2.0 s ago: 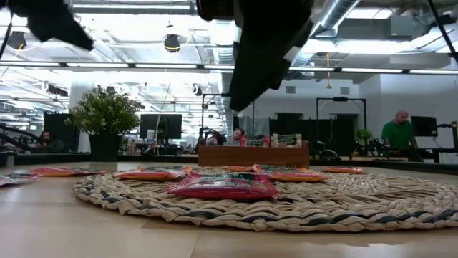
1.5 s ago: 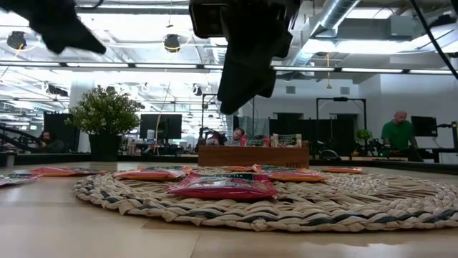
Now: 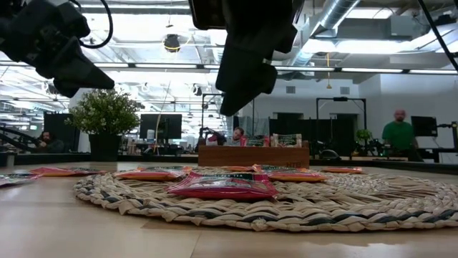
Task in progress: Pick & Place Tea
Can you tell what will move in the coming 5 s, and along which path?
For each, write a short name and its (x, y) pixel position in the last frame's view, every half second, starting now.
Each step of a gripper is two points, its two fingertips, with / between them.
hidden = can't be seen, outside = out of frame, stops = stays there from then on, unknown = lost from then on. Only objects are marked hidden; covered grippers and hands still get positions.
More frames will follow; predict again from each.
red tea packet: (223, 186) (223, 186) (223, 186) (223, 186) (215, 187) (208, 188) (209, 180) (220, 169) (236, 119) (248, 93) (252, 111)
round woven placemat: (273, 196) (273, 196) (273, 196) (273, 196) (267, 198) (261, 199) (260, 200) (267, 199) stops
robot's right gripper: (225, 91)/(227, 113) (235, 153)/(238, 166) (239, 159)/(242, 171) (242, 167)/(243, 171) (245, 171)/(246, 172) (246, 213)/(249, 208) (242, 197)/(243, 195) (251, 181)/(251, 181) (259, 89)/(259, 89) (251, 68)/(251, 68) (257, 101)/(257, 101)

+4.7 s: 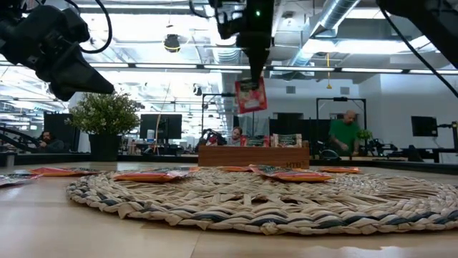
red tea packet: (251, 95) (252, 121) (252, 138) (251, 141) (253, 145) (257, 149) (260, 150) stops
wooden tea box: (253, 156) (253, 156) (253, 156) (253, 156) (254, 156) (257, 156) (261, 157) stops
robot's right gripper: (255, 81)/(255, 81) (256, 112)/(256, 112) (256, 126)/(256, 126) (256, 127)/(256, 127) (263, 140)/(263, 140) (265, 141)/(265, 141) (269, 142)/(270, 142) (269, 140)/(270, 138) (273, 114)/(273, 113) (278, 42)/(278, 43) (299, 3)/(299, 6)

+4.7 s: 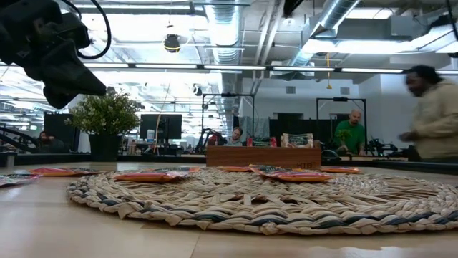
red tea packet: (10, 180) (10, 180) (10, 180) (10, 180) (10, 180) (10, 180) (9, 180) (8, 179) (6, 179) (19, 95) (185, 53)
robot's left gripper: (106, 91)/(106, 88) (106, 88)/(105, 86) (116, 52)/(116, 49) (25, 106)/(22, 103) (27, 134)/(25, 133) (34, 136)/(25, 131) (3, 155)/outside outside outside (20, 101)/(20, 101) (184, 54)/(184, 54)
robot's right gripper: (286, 14)/(286, 17) (310, 19)/(310, 22) (334, 33)/(334, 39) (358, 40)/(356, 48) (360, 54)/(359, 62) (360, 54)/(359, 63) (360, 55)/(359, 63) (360, 55)/(359, 63) (361, 56)/(359, 64) (361, 58)/(360, 67) (362, 64)/(361, 72)

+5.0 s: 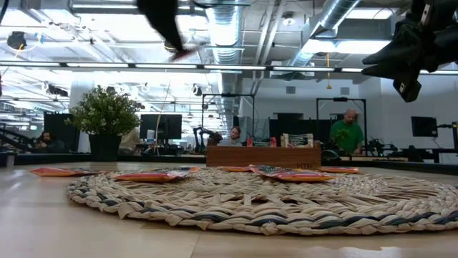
red tea packet: (185, 53) (215, 80) (246, 107) (262, 129) (260, 135) (260, 136) (262, 137) (261, 139) (260, 140) (260, 143) (260, 145)
robot's left gripper: (184, 54)/(184, 54) (256, 83)/(256, 83) (257, 114)/(257, 114) (258, 117)/(258, 117) (257, 121)/(257, 121) (259, 122)/(259, 122) (258, 126)/(258, 126) (256, 128)/(256, 128) (254, 127)/(254, 127) (254, 128)/(255, 129) (254, 130)/(254, 131)

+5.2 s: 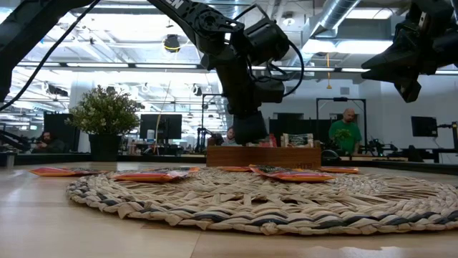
robot's left gripper: (254, 130)/(254, 131) (250, 121)/(250, 122) (209, 100)/(209, 101) (111, 139)/(110, 140) (72, 141)/(71, 141) (94, 138)/(93, 138) (100, 140)/(99, 140) (94, 140)/(91, 140) (98, 141)/(87, 140) (104, 149)/(94, 151) (98, 163)/(88, 165)

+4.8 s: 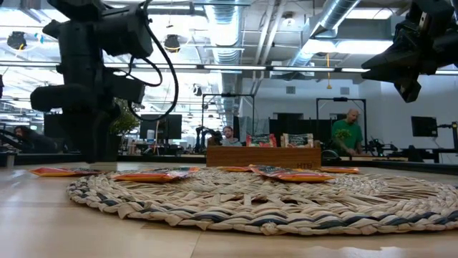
orange tea packet: (64, 172) (70, 171) (75, 170) (103, 152) (165, 109) (215, 83) (225, 123) (230, 126) (229, 129) (228, 140) (228, 140)
robot's left gripper: (102, 160)/(93, 163) (83, 174)/(73, 178) (82, 176)/(80, 177) (100, 159)/(100, 159) (165, 94)/(165, 94) (212, 70)/(212, 70) (224, 108)/(224, 108) (228, 111)/(228, 111) (227, 114)/(227, 114) (225, 127)/(225, 127) (226, 126)/(226, 126)

